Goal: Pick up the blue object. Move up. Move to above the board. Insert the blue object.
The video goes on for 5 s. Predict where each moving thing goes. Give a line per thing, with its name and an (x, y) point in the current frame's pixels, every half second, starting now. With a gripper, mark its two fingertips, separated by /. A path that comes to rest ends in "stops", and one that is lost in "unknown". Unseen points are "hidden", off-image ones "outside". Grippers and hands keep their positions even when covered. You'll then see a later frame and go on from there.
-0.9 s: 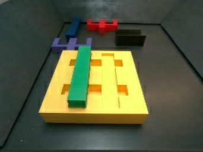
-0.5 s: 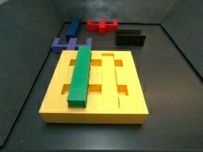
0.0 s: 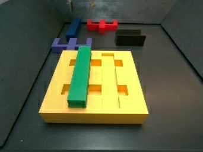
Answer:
blue rectangular bar: (73, 29) (73, 29) (73, 29) (73, 29) (73, 29) (73, 28) (72, 26) (72, 23) (70, 10) hidden hidden
robot gripper: (72, 12)/(91, 12) (64, 20)/(82, 21) (65, 25)/(83, 26) (66, 28)/(83, 30) (68, 28)/(80, 29) (69, 27)/(79, 28) (69, 24)/(78, 25) (68, 22)/(78, 23) (67, 10)/(77, 10) outside outside

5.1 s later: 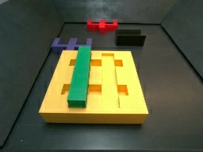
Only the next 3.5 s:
blue rectangular bar: hidden hidden hidden (118, 3) (120, 28) (118, 49) (114, 69) (110, 76)
robot gripper: outside outside outside outside (107, 23)/(129, 23) (107, 44)/(127, 45) (104, 63)/(122, 64) (101, 69)/(118, 69)

